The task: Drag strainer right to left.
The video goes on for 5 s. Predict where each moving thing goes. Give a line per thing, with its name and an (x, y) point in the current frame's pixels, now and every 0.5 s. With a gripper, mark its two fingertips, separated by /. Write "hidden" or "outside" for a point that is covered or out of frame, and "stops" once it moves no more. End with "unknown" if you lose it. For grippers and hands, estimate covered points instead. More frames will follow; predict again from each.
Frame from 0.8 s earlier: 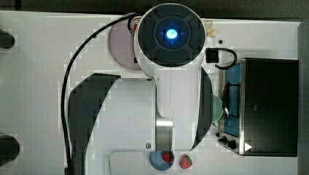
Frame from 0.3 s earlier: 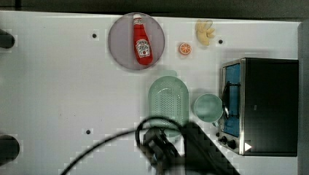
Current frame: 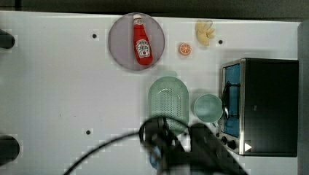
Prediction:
green oval strainer: (168, 106) (168, 106) (168, 106) (168, 106) (164, 106) (146, 106) (128, 105) (111, 106) (97, 107) (83, 107) (72, 108)
gripper: (190, 158)/(162, 124) (167, 123)/(154, 101) (161, 122)/(157, 101) (158, 112)/(156, 93) (150, 118)/(149, 98) (132, 120)/(132, 100) (116, 122)/(117, 102) (97, 116)/(97, 96) (81, 117)/(82, 97) (71, 119)/(72, 99) (60, 117)/(62, 97)

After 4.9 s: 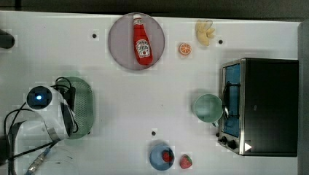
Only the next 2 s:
green oval strainer: (73, 108) (68, 109) (63, 109) stops
gripper: (61, 117)/(63, 97) (54, 119)/(56, 99) (57, 119)/(53, 98) (90, 83)/(72, 59) (224, 95)/(204, 65)

